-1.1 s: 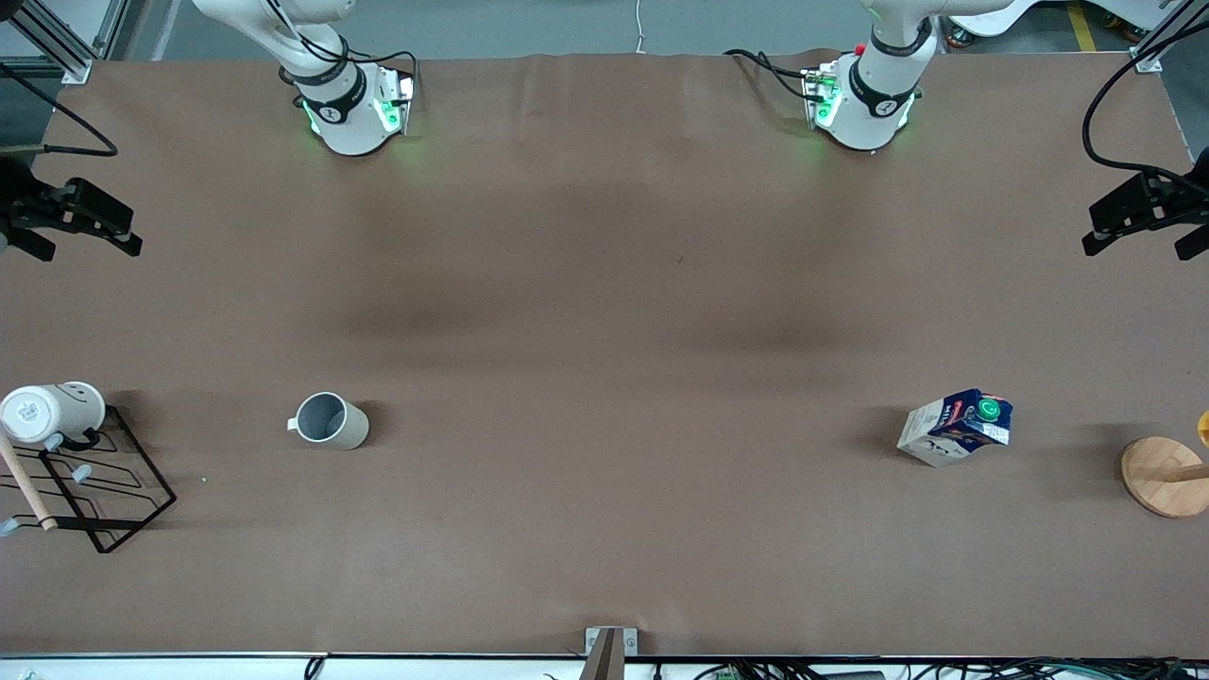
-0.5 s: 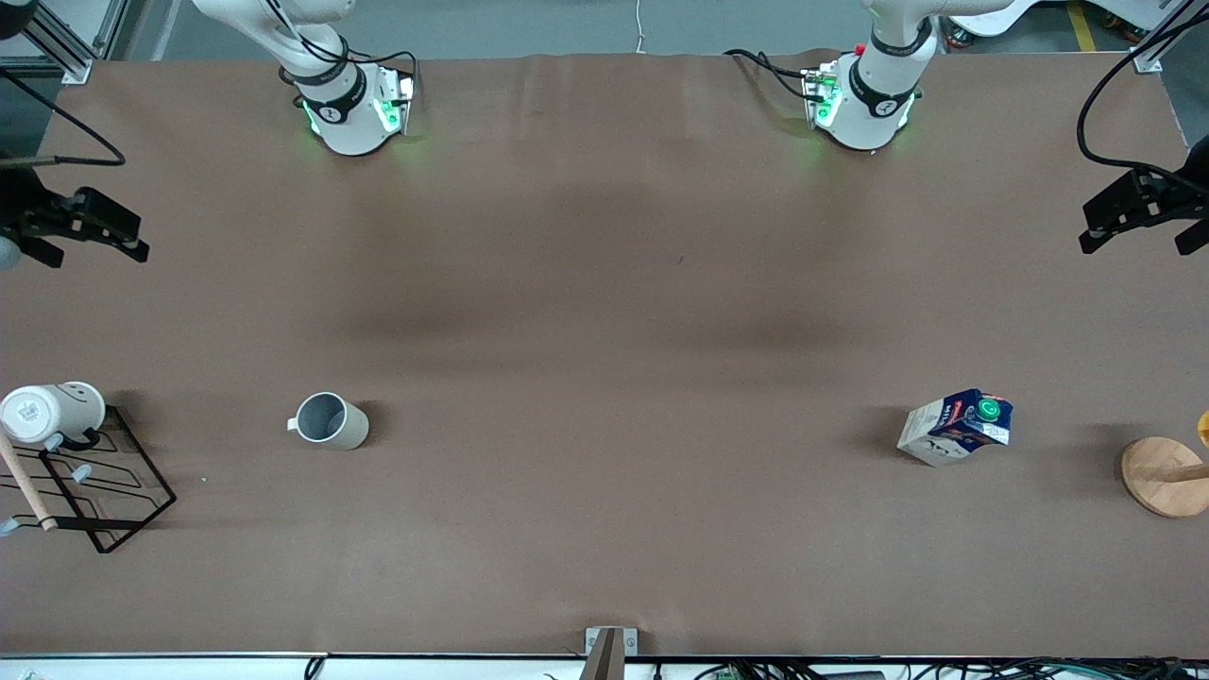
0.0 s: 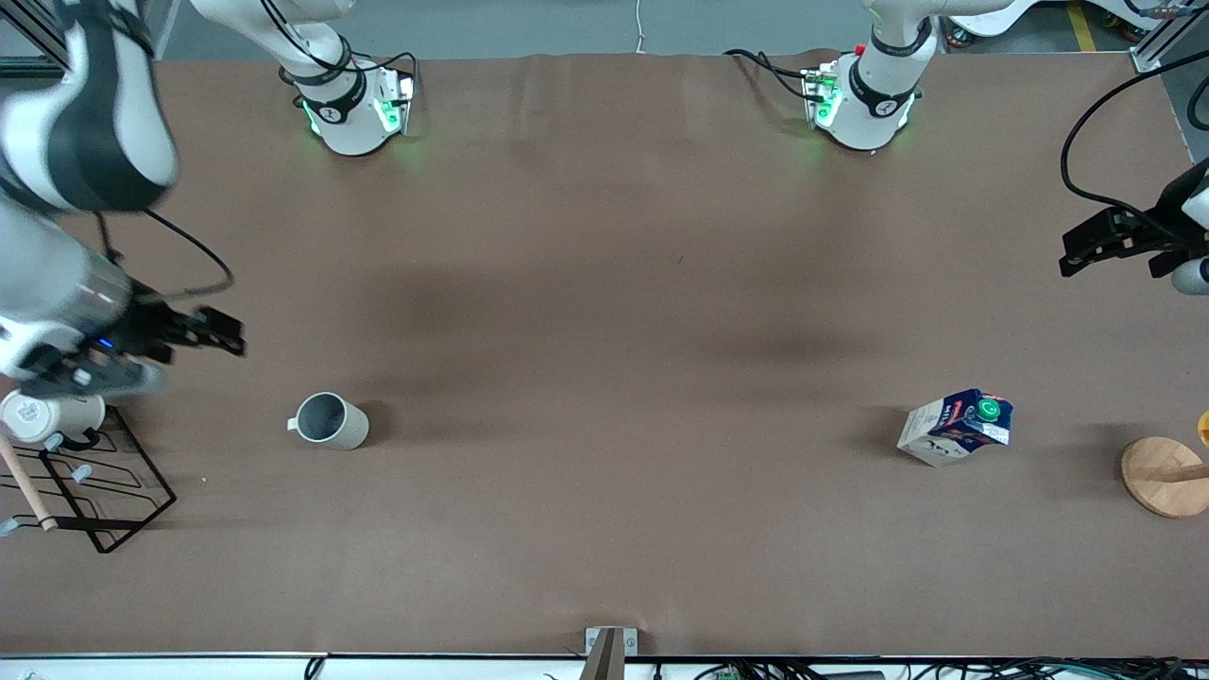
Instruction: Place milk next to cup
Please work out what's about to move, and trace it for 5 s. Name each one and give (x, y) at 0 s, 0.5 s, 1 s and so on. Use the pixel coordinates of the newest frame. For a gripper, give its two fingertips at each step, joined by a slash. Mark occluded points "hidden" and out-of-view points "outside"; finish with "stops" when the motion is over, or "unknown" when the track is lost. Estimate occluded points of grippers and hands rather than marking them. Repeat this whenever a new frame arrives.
grey mug: (331, 421) (331, 421) (331, 421) (331, 421) (337, 422) (453, 392) (550, 367) (583, 358) stops
blue and white milk carton: (956, 427) (956, 427) (956, 427) (956, 427) (956, 427) (953, 427) (957, 430) (960, 436) (947, 441) (879, 410) (784, 360)
robot's left gripper: (1065, 271)/(1149, 271) (1046, 290)/(1125, 291) (1041, 357)/(1114, 365) (983, 400)/(1047, 413) (955, 402)/(1014, 416) (949, 411)/(1001, 425) (956, 417)/(991, 426) (967, 428)/(1000, 435) (952, 437)/(983, 441) (896, 419)/(924, 420) (797, 360)/(825, 359)
robot's right gripper: (173, 356)/(240, 349) (289, 405)/(343, 402) (318, 419)/(370, 417) (338, 421)/(365, 420) (348, 423)/(350, 423) (461, 397)/(463, 397) (583, 355)/(585, 355) (597, 356)/(600, 357) (592, 353)/(616, 354) (565, 346)/(621, 353) (354, 363)/(414, 383)

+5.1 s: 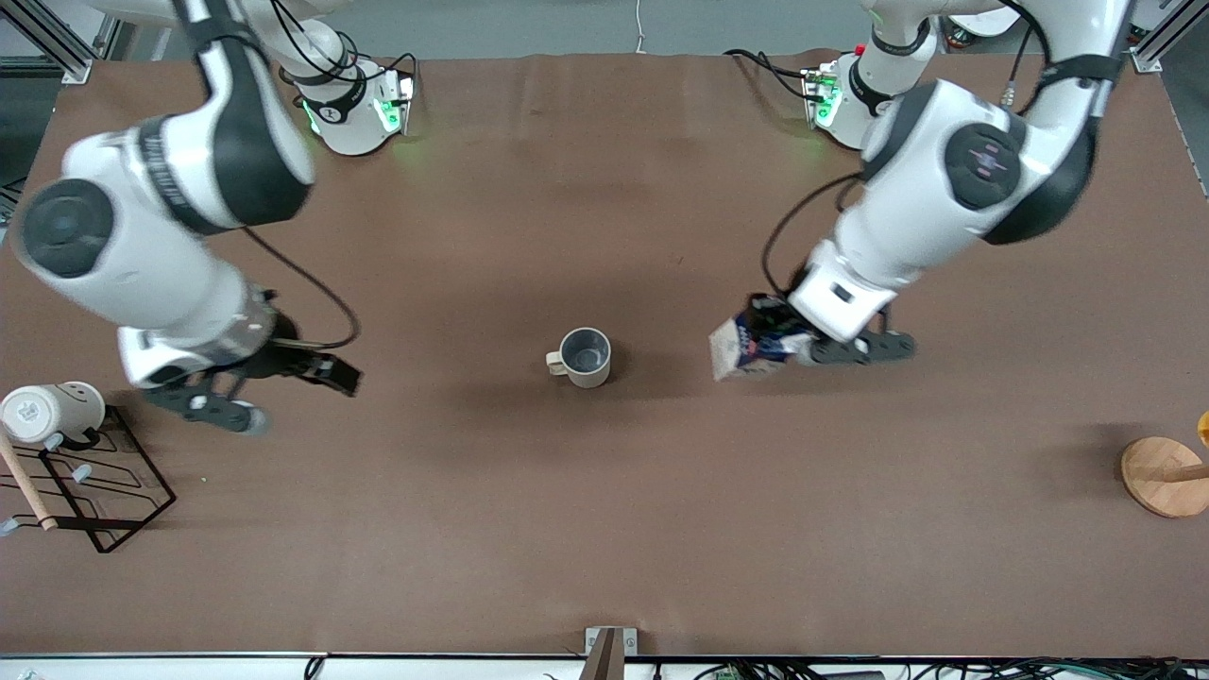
blue and white milk carton: (758, 346) (660, 291) (594, 260) (592, 274) (590, 288) stops
robot's left gripper: (754, 337)/(783, 335) (629, 258)/(658, 257) (568, 244)/(596, 245) (567, 267)/(594, 269) (570, 277)/(596, 279) (564, 277)/(598, 278) (556, 268)/(613, 266) (620, 299)/(683, 283) (789, 385)/(847, 355) (949, 366)/(1016, 345) (1040, 291)/(1117, 282)
robot's right gripper: (290, 370)/(351, 388) (124, 325)/(191, 327) (52, 239)/(125, 234) (43, 237)/(120, 234) (59, 237)/(137, 238) (45, 239)/(126, 236) (52, 240)/(132, 241) (54, 241)/(134, 240) (54, 240)/(135, 238) (64, 233)/(143, 231) (66, 228)/(145, 226)

